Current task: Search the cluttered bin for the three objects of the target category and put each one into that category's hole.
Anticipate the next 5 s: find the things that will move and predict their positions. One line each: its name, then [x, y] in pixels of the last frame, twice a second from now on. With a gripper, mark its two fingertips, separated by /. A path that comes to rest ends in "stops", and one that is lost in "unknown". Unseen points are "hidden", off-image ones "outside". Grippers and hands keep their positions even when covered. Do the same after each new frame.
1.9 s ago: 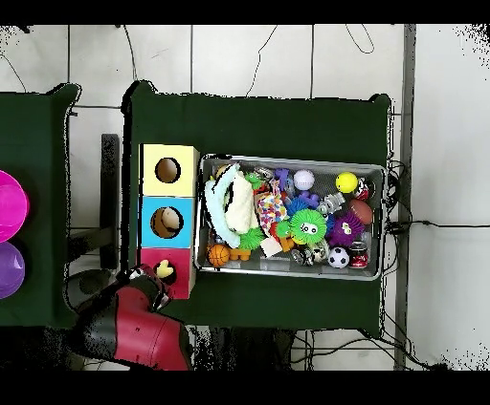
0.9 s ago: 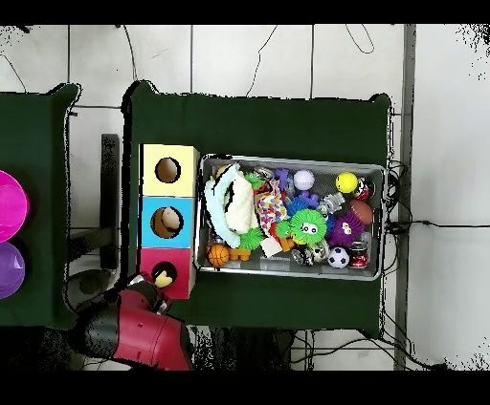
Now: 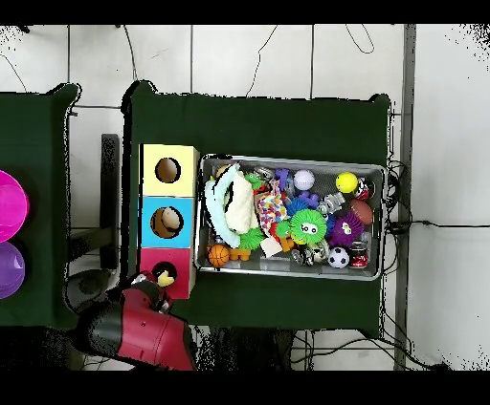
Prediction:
yellow plush duck keychain: [164, 279] [163, 277] [162, 278] [165, 278] [170, 274] [171, 270] [171, 268] [169, 261] [158, 253] [153, 254] [152, 254]
gripper: [166, 277]/[168, 279] [160, 271]/[171, 282] [161, 271]/[171, 283] [164, 276]/[175, 287] [170, 269]/[182, 280] [171, 264]/[182, 275] [170, 263]/[181, 274] [168, 247]/[179, 258] [168, 235]/[178, 246] [166, 235]/[177, 247] [166, 239]/[177, 251]

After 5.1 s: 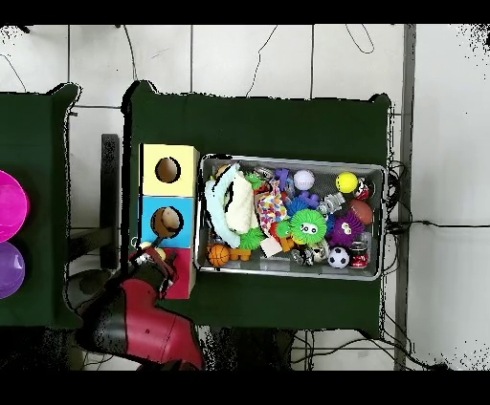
gripper: [166, 239]/[177, 251] [175, 246]/[179, 250] [182, 254]/[182, 254] [188, 257]/[188, 257] [194, 269]/[194, 269] [193, 272]/[193, 272] [204, 267]/[204, 267] [208, 263]/[208, 263] [209, 260]/[209, 260] [207, 257]/[207, 257] [195, 258]/[195, 258]

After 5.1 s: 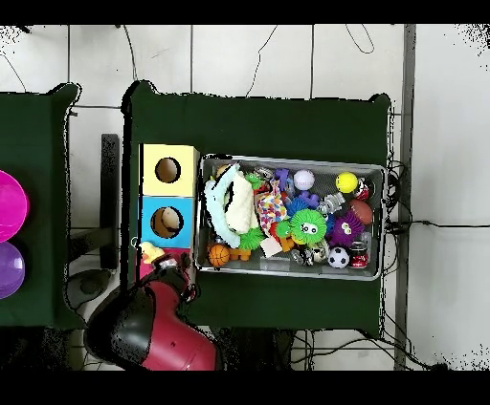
gripper: [194, 258]/[194, 258] [186, 257]/[186, 257] [186, 248]/[188, 255] [186, 244]/[191, 260] [191, 246]/[195, 263] [190, 239]/[195, 256] [191, 233]/[195, 250] [198, 234]/[200, 251] [198, 234]/[200, 251] [197, 233]/[197, 250] [198, 227]/[198, 244]

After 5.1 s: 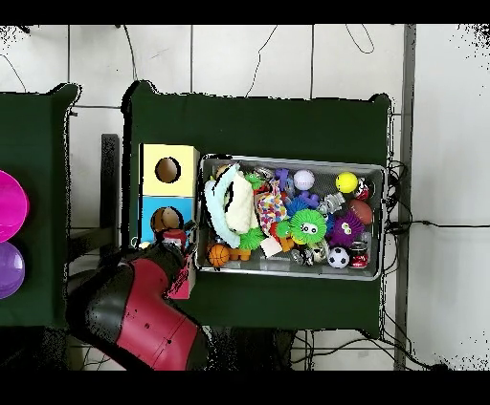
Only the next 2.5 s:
gripper: [198, 227]/[198, 244] [193, 228]/[194, 245] [189, 231]/[190, 248] [186, 233]/[187, 250] [189, 236]/[191, 253] [190, 240]/[190, 257]

